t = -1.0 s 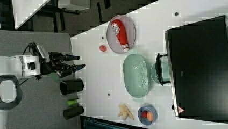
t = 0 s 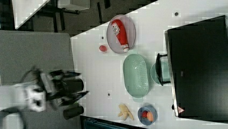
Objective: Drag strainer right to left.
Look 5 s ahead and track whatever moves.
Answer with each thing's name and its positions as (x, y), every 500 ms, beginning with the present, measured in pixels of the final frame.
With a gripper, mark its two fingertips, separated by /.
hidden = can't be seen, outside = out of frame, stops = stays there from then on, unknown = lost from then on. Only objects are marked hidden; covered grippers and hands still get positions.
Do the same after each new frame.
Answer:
green oval strainer: (136, 76) (136, 76) (136, 76) (134, 76) (129, 76) (121, 76) (113, 77) (107, 77) (102, 78) (97, 78) (93, 81)
black robot gripper: (81, 74)/(89, 92) (108, 73)/(113, 89) (132, 73)/(135, 87) (132, 72)/(134, 86) (128, 72)/(130, 86) (120, 72)/(122, 85) (113, 73)/(115, 85) (106, 73)/(108, 85) (101, 72)/(103, 84) (97, 73)/(97, 84) (92, 77)/(93, 88)

